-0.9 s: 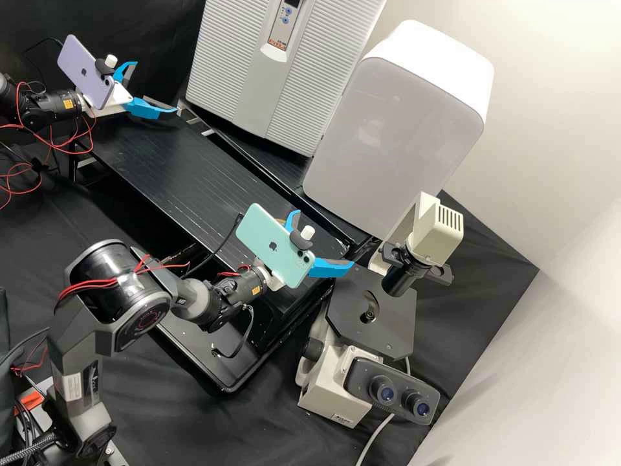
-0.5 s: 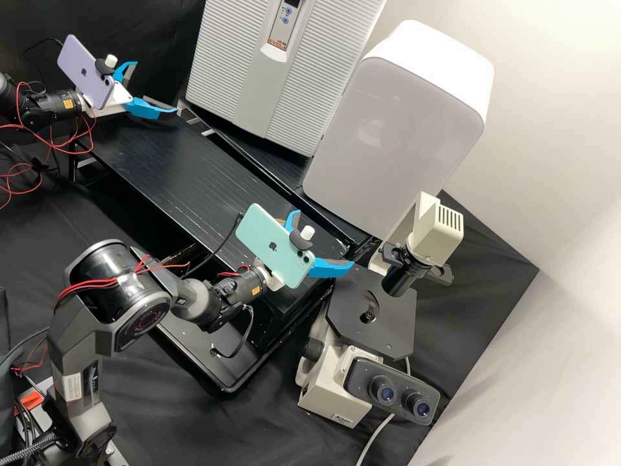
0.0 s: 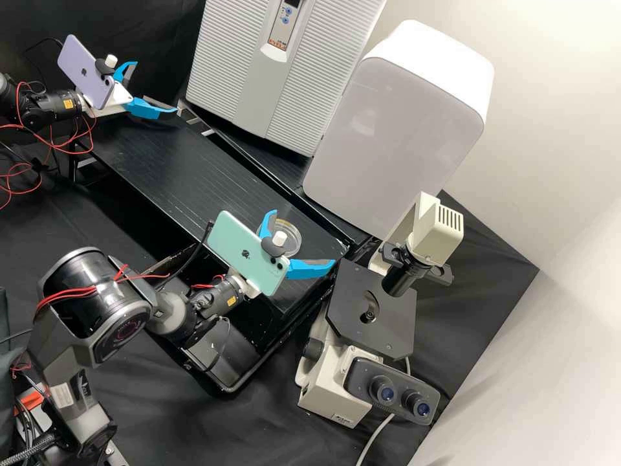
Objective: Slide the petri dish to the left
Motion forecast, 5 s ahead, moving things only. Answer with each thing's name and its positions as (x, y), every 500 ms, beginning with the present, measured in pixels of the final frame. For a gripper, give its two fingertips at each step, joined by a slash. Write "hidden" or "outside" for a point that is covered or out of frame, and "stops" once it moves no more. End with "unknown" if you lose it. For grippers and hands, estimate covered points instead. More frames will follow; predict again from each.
clear petri dish: (278, 238) (278, 238) (278, 238) (278, 238) (278, 237) (278, 237) (274, 233) (244, 198) (216, 158) (195, 138) (178, 150)
robot's right gripper: (331, 265)/(277, 216) (317, 272)/(263, 224) (307, 267)/(253, 223) (307, 267)/(252, 223) (303, 254)/(259, 221) (301, 252)/(257, 219) (297, 251)/(254, 219) (276, 217)/(228, 189) (243, 165)/(191, 142) (222, 140)/(170, 122) (202, 149)/(150, 133)

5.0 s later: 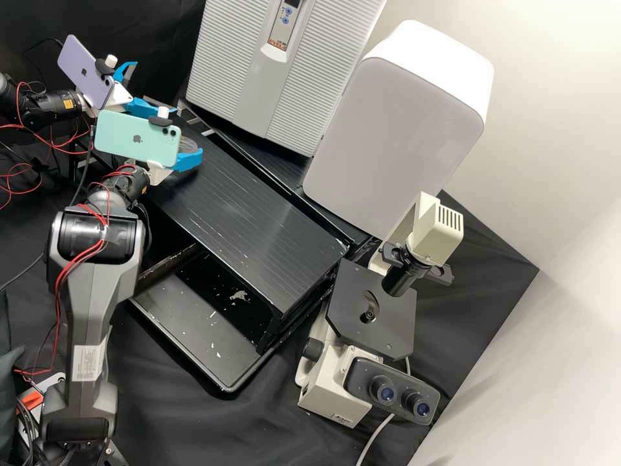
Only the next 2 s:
clear petri dish: (178, 150) (172, 140) (164, 134) (159, 135) (159, 137)
robot's right gripper: (202, 150)/(150, 134) (203, 140)/(152, 127) (185, 127)/(132, 119) (189, 129)/(121, 119) (189, 129)/(120, 119)

